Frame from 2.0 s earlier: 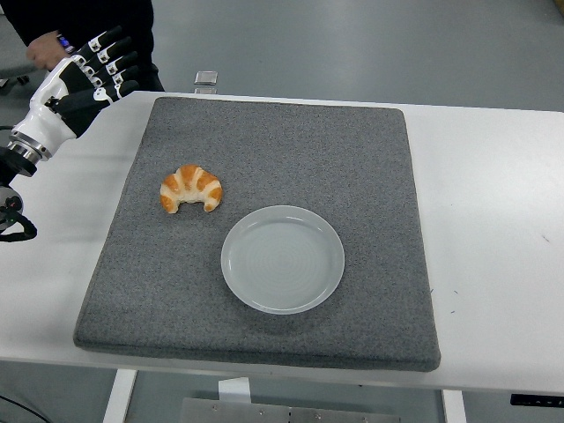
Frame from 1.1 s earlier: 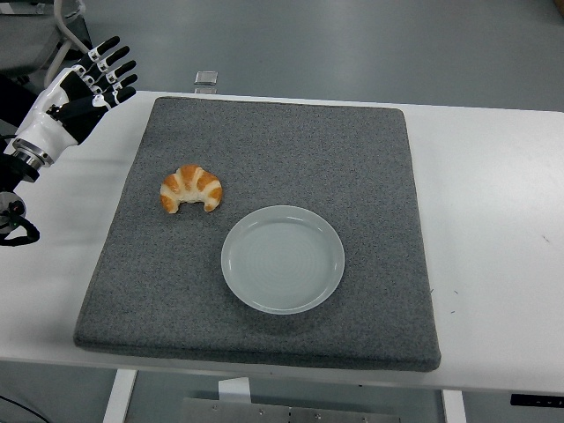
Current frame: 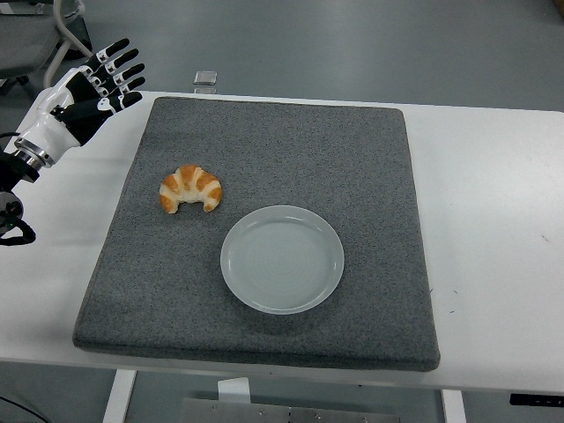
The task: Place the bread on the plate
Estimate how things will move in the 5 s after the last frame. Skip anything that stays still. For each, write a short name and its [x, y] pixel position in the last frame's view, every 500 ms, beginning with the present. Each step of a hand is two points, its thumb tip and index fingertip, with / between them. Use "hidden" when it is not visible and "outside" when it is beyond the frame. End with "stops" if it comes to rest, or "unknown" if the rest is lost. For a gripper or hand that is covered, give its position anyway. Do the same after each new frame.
golden croissant: [191, 188] [191, 188] [191, 188] [191, 188] [191, 188] [192, 189] [193, 187] [189, 177] [172, 161] [143, 115] [160, 79]
white and black robot hand: [141, 95]/[144, 79] [136, 108]/[144, 50] [116, 163]/[152, 89] [153, 187]/[187, 122] [188, 206]/[217, 144] [207, 207]/[234, 151] [209, 201]/[228, 166] [204, 187]/[221, 170] [188, 171]/[205, 154] [160, 127]/[178, 109] [178, 93]/[199, 75]

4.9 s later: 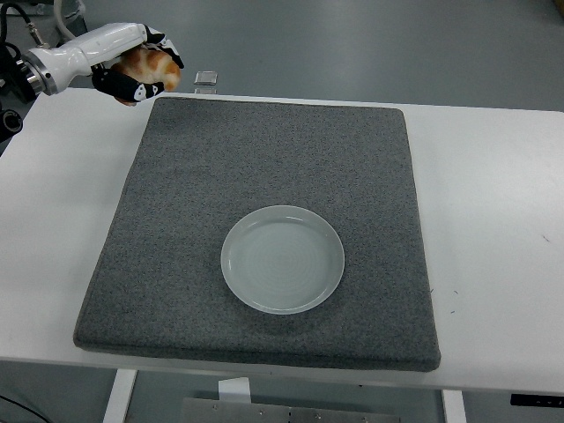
golden croissant: [145, 73] [233, 110] [290, 181] [297, 231] [296, 248] [293, 250] [293, 248] [293, 245] [288, 245] stops
white and black robot hand: [164, 85]/[183, 67] [248, 127]/[275, 111] [302, 198]/[330, 188] [307, 246]/[333, 236] [307, 261]/[331, 251] [304, 263]/[331, 250] [301, 269]/[341, 223] [288, 259]/[329, 199] [283, 148]/[312, 64] [235, 52]/[224, 13] [178, 24]/[168, 11]

